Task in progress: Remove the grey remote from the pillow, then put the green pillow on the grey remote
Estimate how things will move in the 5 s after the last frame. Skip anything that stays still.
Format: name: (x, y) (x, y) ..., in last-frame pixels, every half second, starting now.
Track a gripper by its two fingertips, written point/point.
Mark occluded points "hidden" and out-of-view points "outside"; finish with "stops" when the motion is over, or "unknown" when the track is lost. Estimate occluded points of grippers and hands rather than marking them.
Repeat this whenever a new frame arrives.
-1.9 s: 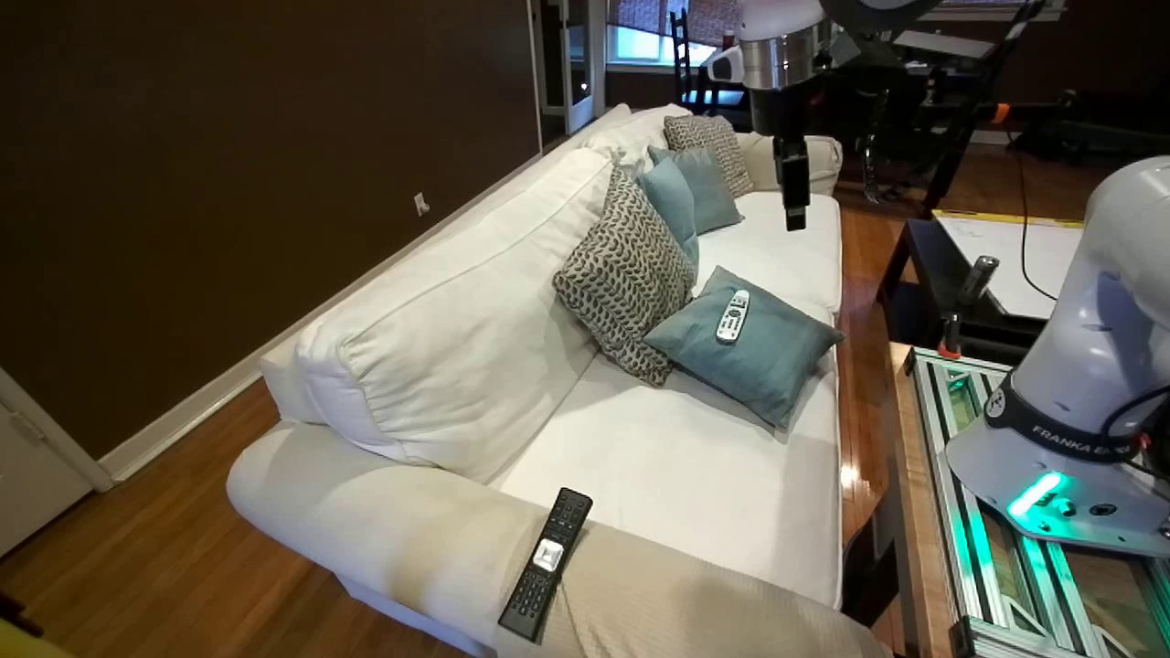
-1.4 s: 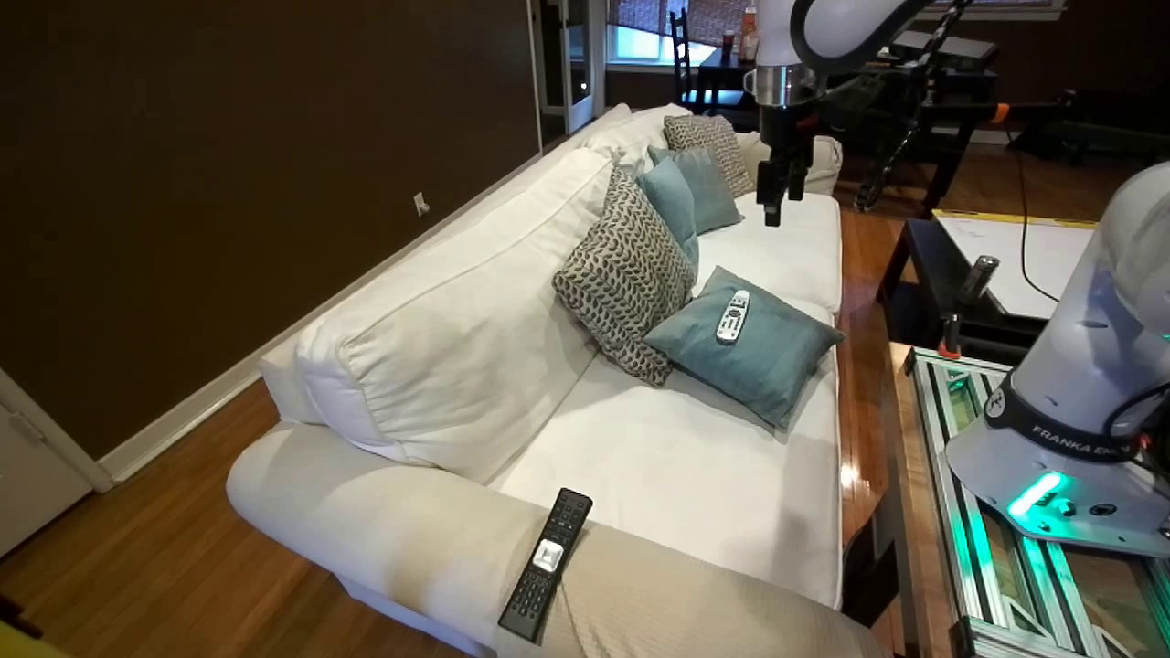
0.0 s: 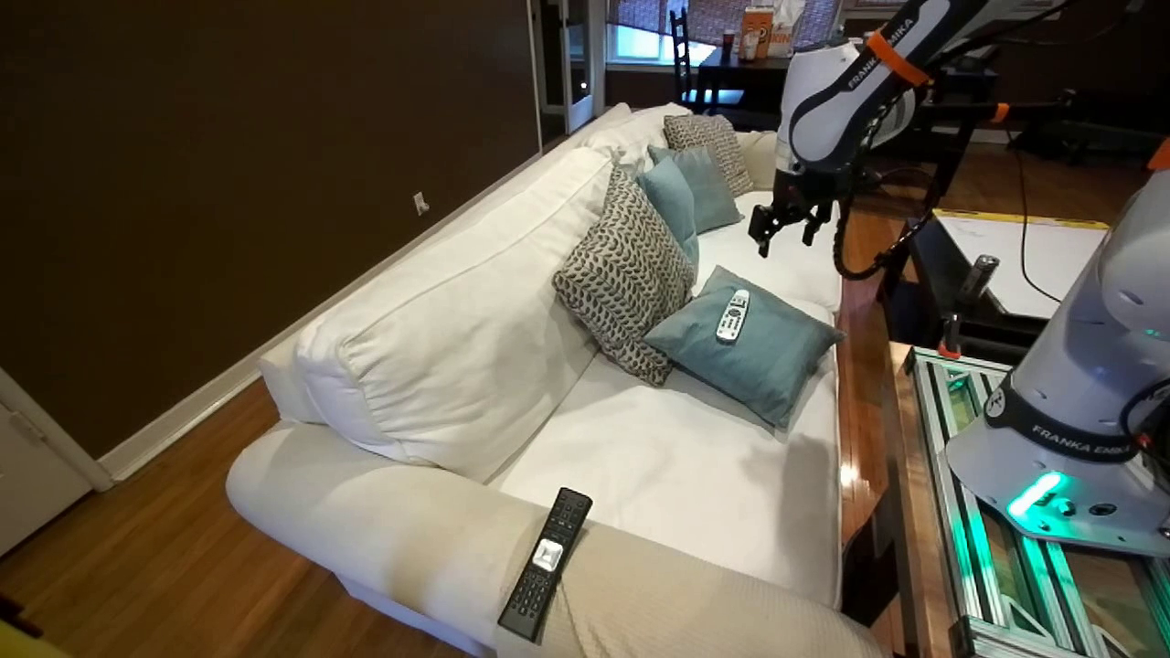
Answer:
grey remote: (733, 316) (733, 316) (733, 316) (733, 316) (733, 316) (729, 317) (720, 320) (695, 335) (677, 364) (678, 395) (661, 411)
gripper: (805, 243)/(765, 255) (788, 270)/(749, 277) (777, 282)/(741, 291) (771, 297)/(736, 306) (753, 304)/(717, 310) (741, 314)/(714, 318) (730, 311)/(711, 314) (701, 325)/(682, 328) (674, 354)/(658, 361) (668, 385)/(657, 397) (655, 402)/(645, 416)

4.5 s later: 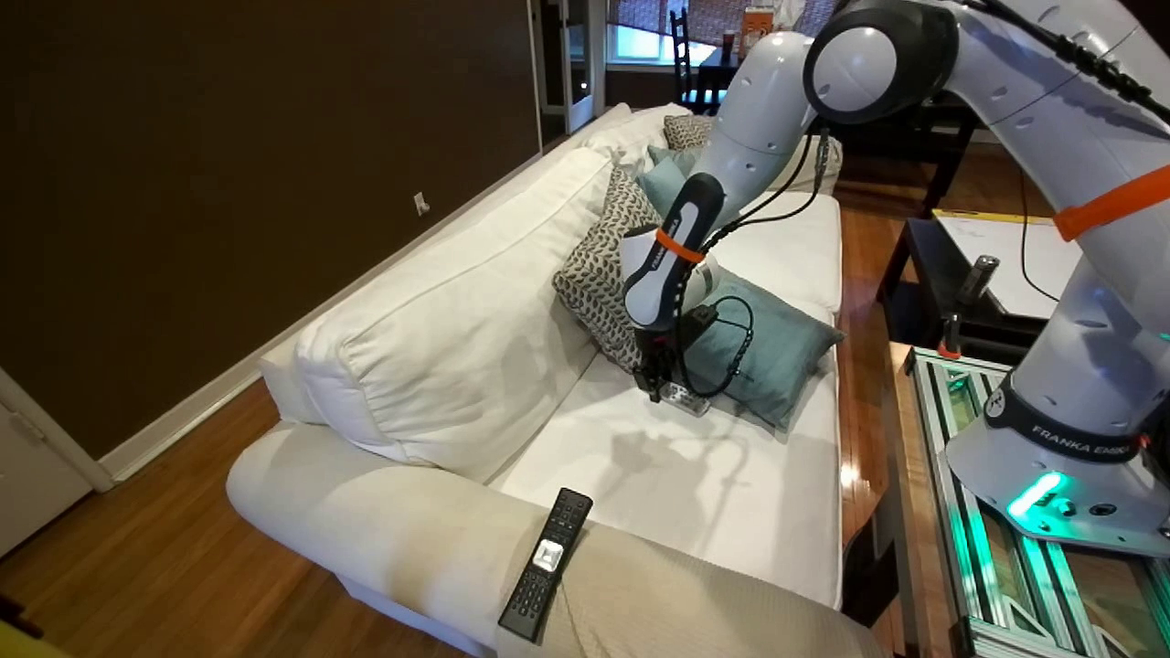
grey remote: (678, 397) (659, 412) (651, 425) (645, 433) stops
gripper: (668, 386)/(657, 399) (653, 403)/(644, 417) (639, 411)/(631, 426) (635, 385)/(617, 410) (679, 340)/(655, 362) (740, 304)/(712, 324) (756, 296)/(728, 314) (763, 304)/(736, 320) (758, 314)/(730, 328) (747, 323)/(731, 331) (738, 328)/(737, 328)

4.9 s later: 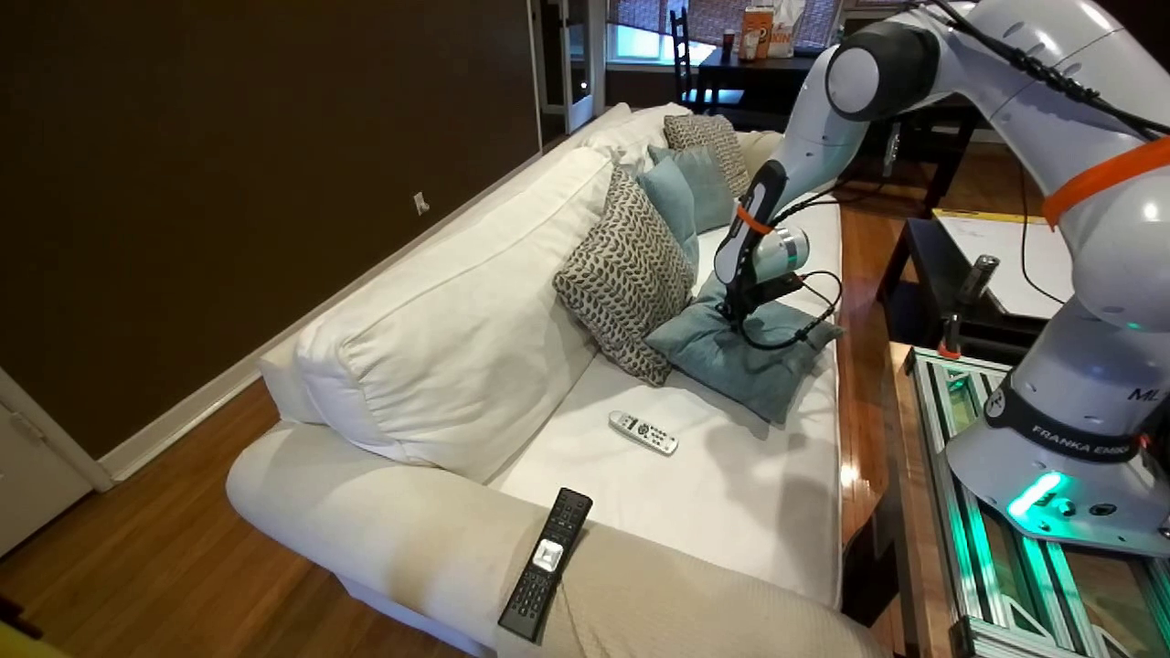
green pillow: (746, 347) (746, 347) (741, 358) (720, 375) (687, 387) (653, 397) (645, 408) (648, 415) (653, 424) (672, 419) (675, 406)
gripper: (738, 328)/(737, 328) (737, 323)/(736, 323) (729, 316)/(728, 316) (716, 331)/(714, 332) (675, 332)/(673, 332) (654, 343)/(653, 344) (652, 356)/(651, 356) (655, 364)/(654, 365) (659, 369)/(658, 370) (665, 368)/(665, 369) (674, 350)/(673, 351)

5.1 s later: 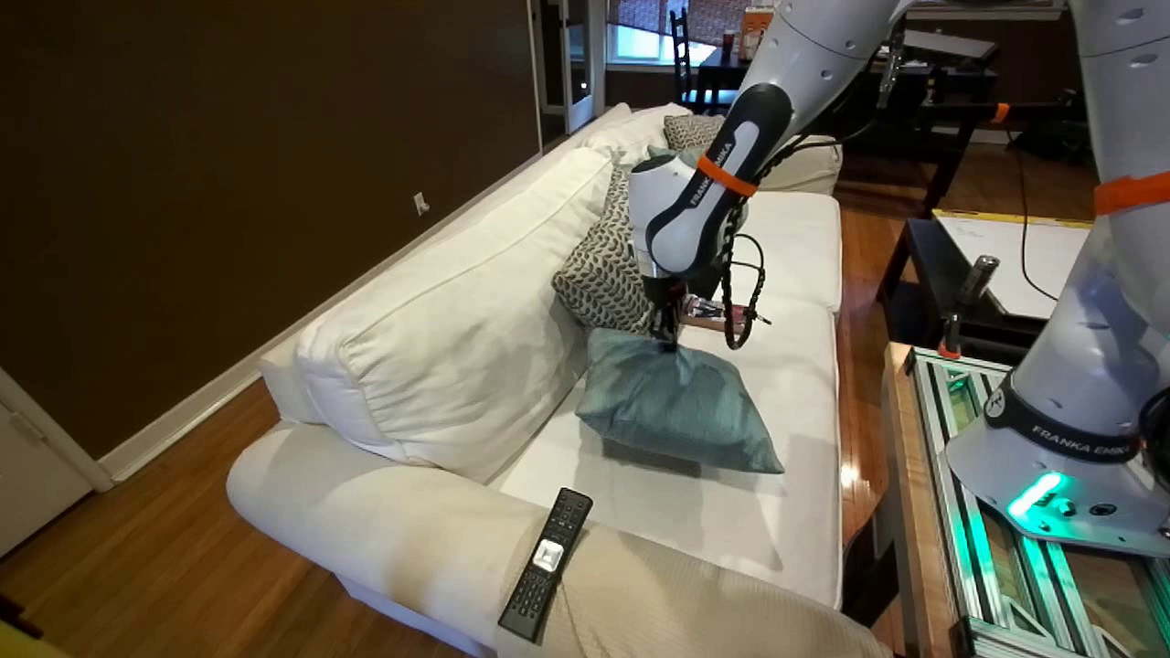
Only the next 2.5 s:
green pillow: (675, 402) (668, 409) (662, 416) stops
gripper: (672, 348)/(672, 349) (657, 340)/(656, 341) (654, 325)/(642, 339) (677, 301)/(656, 320) (705, 266)/(686, 279) (718, 243)/(699, 253)

